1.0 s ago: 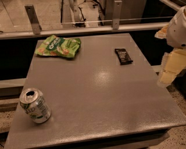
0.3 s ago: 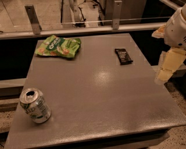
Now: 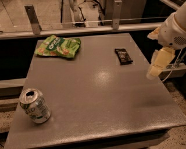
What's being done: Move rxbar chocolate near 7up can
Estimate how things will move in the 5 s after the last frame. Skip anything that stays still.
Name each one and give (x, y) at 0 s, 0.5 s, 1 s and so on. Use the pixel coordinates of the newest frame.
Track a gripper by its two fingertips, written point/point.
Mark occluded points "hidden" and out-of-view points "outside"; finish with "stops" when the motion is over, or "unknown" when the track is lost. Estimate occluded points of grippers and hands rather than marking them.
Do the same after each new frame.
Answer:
black rxbar chocolate bar: (124, 56) (124, 56) (124, 56) (123, 57) (123, 57) (123, 58) (121, 59) (118, 52) (120, 47) (118, 51) (115, 55)
robot gripper: (149, 77)/(148, 36) (138, 72)/(143, 39) (127, 68)/(137, 41) (120, 66)/(131, 45) (118, 63)/(126, 49) (116, 61)/(121, 52) (115, 61)/(117, 55) (114, 54)/(115, 48) (116, 48)/(116, 41) (114, 51)/(113, 44) (112, 55)/(111, 47)

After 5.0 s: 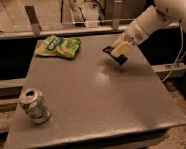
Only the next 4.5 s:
black rxbar chocolate bar: (115, 55) (104, 68) (89, 81) (76, 91) (67, 99) (65, 103) (68, 103) (67, 104) (66, 106) (66, 106)
robot gripper: (112, 55)/(111, 47) (101, 67)/(99, 59) (87, 80)/(84, 72) (74, 91)/(70, 81) (65, 100)/(61, 89) (62, 103)/(58, 92) (65, 103)/(61, 91) (73, 105)/(65, 79) (80, 107)/(68, 66) (90, 96)/(77, 57)

